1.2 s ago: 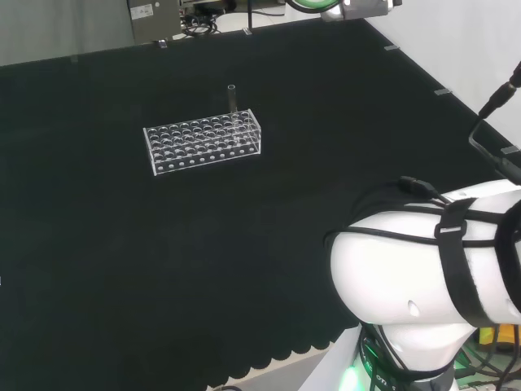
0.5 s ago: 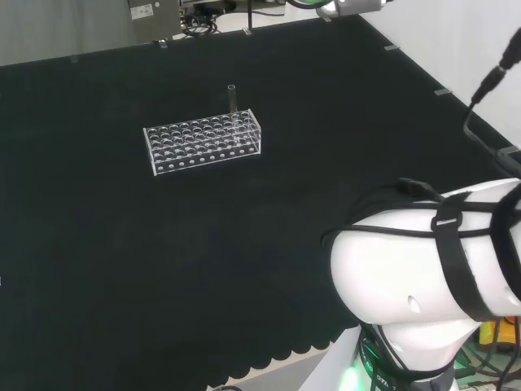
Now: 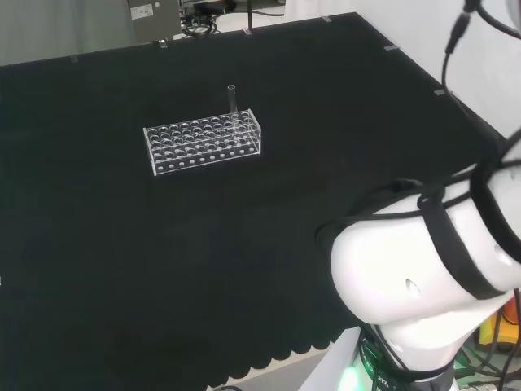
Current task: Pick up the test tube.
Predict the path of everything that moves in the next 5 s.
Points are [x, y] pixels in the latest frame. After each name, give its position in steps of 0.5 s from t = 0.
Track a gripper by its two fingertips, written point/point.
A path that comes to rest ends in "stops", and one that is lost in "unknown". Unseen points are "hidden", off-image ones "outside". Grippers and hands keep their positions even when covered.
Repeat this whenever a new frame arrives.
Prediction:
clear glass test tube: [234, 113] [234, 113] [234, 113] [234, 113] [234, 113] [234, 113] [233, 114] [228, 116] stops
clear acrylic test tube rack: [203, 142] [203, 142] [203, 142] [203, 142] [203, 142] [203, 142] [202, 142] [196, 144] [195, 145] stops
robot gripper: outside [230, 22]/[229, 2] [228, 33]/[227, 11] [223, 52]/[223, 26] [220, 71]/[220, 40] [223, 85]/[221, 54] [224, 100]/[220, 68] [223, 116]/[219, 84] [222, 114]/[219, 89] [220, 112]/[218, 95] [219, 110]/[218, 100]

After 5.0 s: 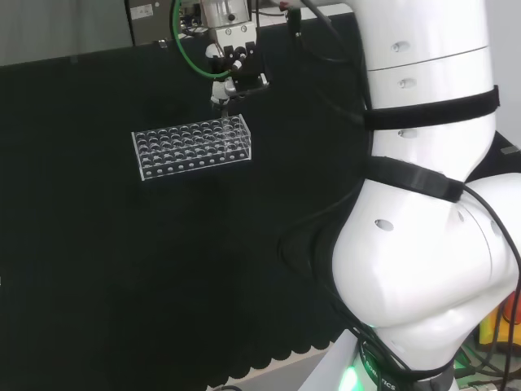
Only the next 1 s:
clear glass test tube: [225, 119] [224, 108] [225, 96]
robot gripper: [219, 110]/[218, 100] [217, 96]/[218, 88] [221, 84]/[221, 77]

